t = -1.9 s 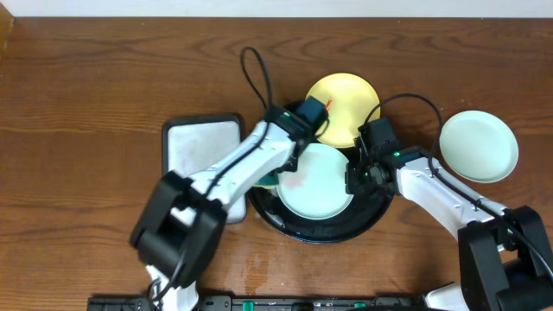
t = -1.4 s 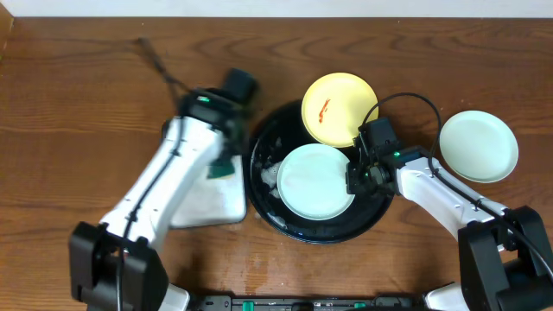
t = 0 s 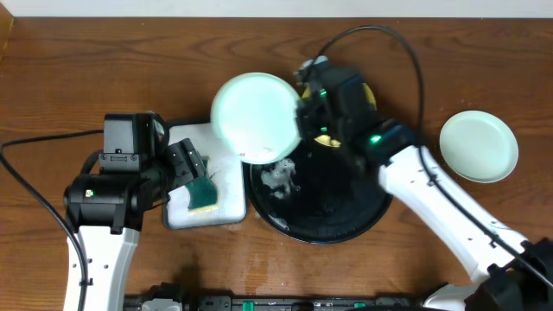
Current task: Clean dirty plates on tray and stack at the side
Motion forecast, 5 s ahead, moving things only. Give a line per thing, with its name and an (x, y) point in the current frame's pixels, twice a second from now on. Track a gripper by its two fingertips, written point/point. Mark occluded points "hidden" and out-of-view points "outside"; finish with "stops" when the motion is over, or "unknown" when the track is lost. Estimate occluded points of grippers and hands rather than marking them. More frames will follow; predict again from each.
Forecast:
pale green plate: (257, 118) (216, 128) (211, 120) (214, 114) (215, 113) (215, 111) (215, 111) (214, 117) (214, 117) (213, 117) (255, 138)
robot's right gripper: (296, 103)/(296, 103) (246, 103)/(246, 103) (239, 96)/(239, 96) (238, 92)/(238, 92) (237, 90)/(237, 90) (237, 90)/(237, 90) (237, 90)/(237, 90) (232, 100)/(232, 100) (231, 96)/(231, 96) (232, 99)/(232, 99) (268, 114)/(268, 114)

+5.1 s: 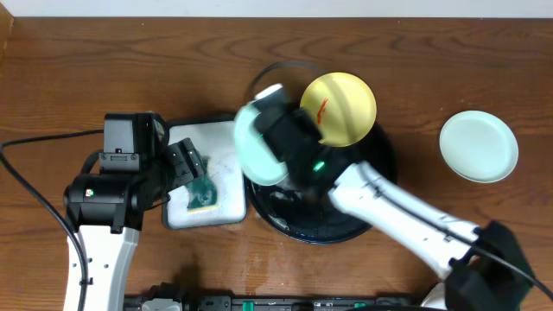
pale green plate: (266, 143) (359, 117) (488, 138) (549, 176) (551, 180) (551, 179) (551, 177) (551, 176) (551, 176) (545, 179) (515, 127)
robot's right gripper: (289, 115)/(289, 115) (408, 109)/(408, 109) (526, 146)/(526, 146) (524, 151)/(524, 151) outside outside outside outside outside outside outside

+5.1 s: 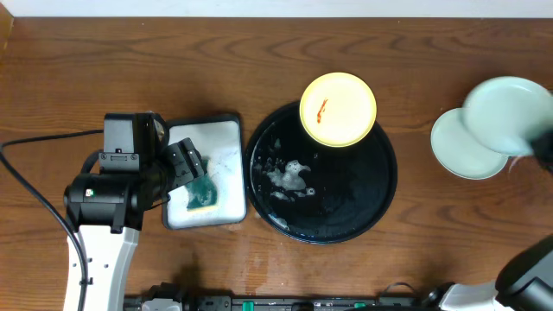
pale green plate: (509, 117) (472, 131) (471, 143) stops
yellow plate: (338, 110) (338, 110) (338, 110) (338, 112) (334, 126) (321, 158) (312, 169) stops
green and yellow sponge: (201, 187) (201, 187) (201, 187) (201, 187) (201, 187) (201, 187) (201, 187) (202, 186) (203, 184) (205, 173) (249, 148)
robot's left gripper: (163, 173)/(198, 156) (163, 173)/(198, 156) (163, 173)/(198, 156) (163, 173)/(198, 156) (163, 172)/(198, 156) (163, 173)/(198, 156) (166, 180)/(201, 164) (184, 202)/(209, 190) (208, 196)/(210, 195) (203, 183)/(206, 182) (254, 156)/(257, 156)
robot's right gripper: (538, 146)/(538, 146) (502, 154)/(510, 161) (426, 103)/(439, 106) (369, 112)/(381, 111) (375, 122)/(375, 122) (354, 163)/(354, 163) (346, 153)/(358, 153) (349, 150)/(363, 149) (350, 153)/(364, 152) (348, 150)/(363, 149) (347, 168)/(347, 168)

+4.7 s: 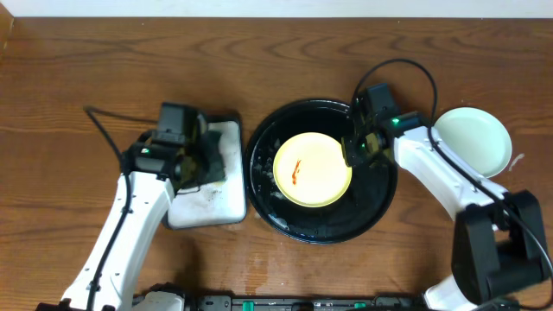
yellow plate: (312, 169) (312, 169) (311, 170) (310, 170) (308, 170) (308, 170) (306, 171) (306, 172) (306, 172) (311, 157) (254, 121)
green and yellow sponge: (210, 158) (275, 142) (283, 159) (294, 168) (316, 170) (298, 173) (281, 163) (228, 155) (199, 183) (200, 200) (204, 202)
robot's left gripper: (214, 169)/(217, 168) (276, 158)/(279, 158) (304, 184)/(307, 184) (277, 182)/(279, 181) (317, 184)/(320, 183) (291, 186)/(294, 186) (266, 169)/(268, 169) (228, 160)/(231, 159) (186, 186)/(198, 181) (174, 171)/(204, 159) (158, 174)/(195, 161)
robot's right gripper: (344, 155)/(358, 154) (347, 167)/(347, 167) (347, 167)/(347, 167) (343, 169)/(343, 169) (344, 169)/(344, 169) (344, 169)/(344, 169) (342, 170)/(342, 170) (342, 170)/(342, 170) (342, 170)/(342, 170) (348, 146)/(348, 146) (293, 109)/(293, 109)

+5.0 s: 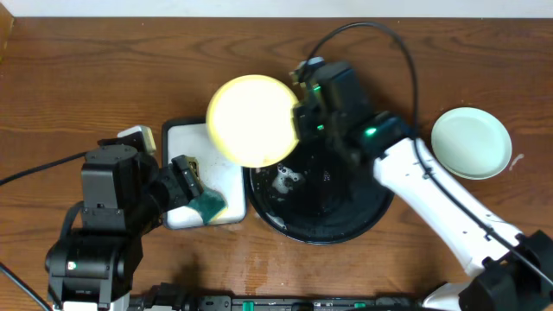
yellow plate: (254, 121) (204, 136) (203, 128) (200, 121) (201, 119) (200, 120) (196, 119) (197, 118) (199, 117) (246, 117) (321, 110)
robot's right gripper: (293, 109)/(293, 109) (237, 113)/(237, 113) (236, 100)/(236, 100) (233, 93)/(233, 93) (233, 93)/(233, 93) (232, 94)/(232, 94) (222, 93)/(222, 93) (224, 93)/(224, 93) (225, 92)/(225, 92) (243, 95)/(243, 95) (357, 96)/(357, 96)

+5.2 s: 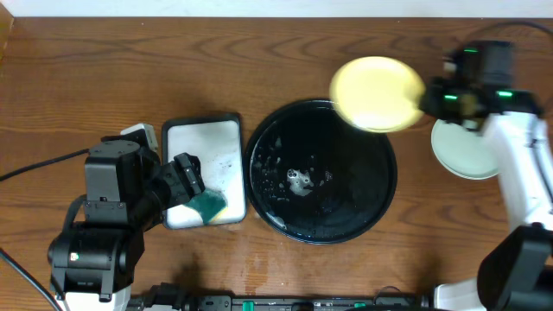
yellow plate: (378, 94) (487, 129) (471, 142) stops
robot's left gripper: (159, 174)/(197, 160) (159, 174)/(197, 160) (159, 174)/(197, 160) (159, 174)/(197, 160) (159, 174)/(197, 160) (159, 174)/(197, 160) (159, 174)/(197, 160) (159, 174)/(197, 160) (159, 174)/(196, 161) (138, 168)/(178, 158) (146, 180)/(182, 173)
robot's right gripper: (420, 99)/(420, 99) (524, 153)/(524, 153) (493, 135)/(506, 153) (387, 126)/(422, 120) (372, 177)/(412, 151) (389, 176)/(438, 161) (381, 186)/(426, 174) stops

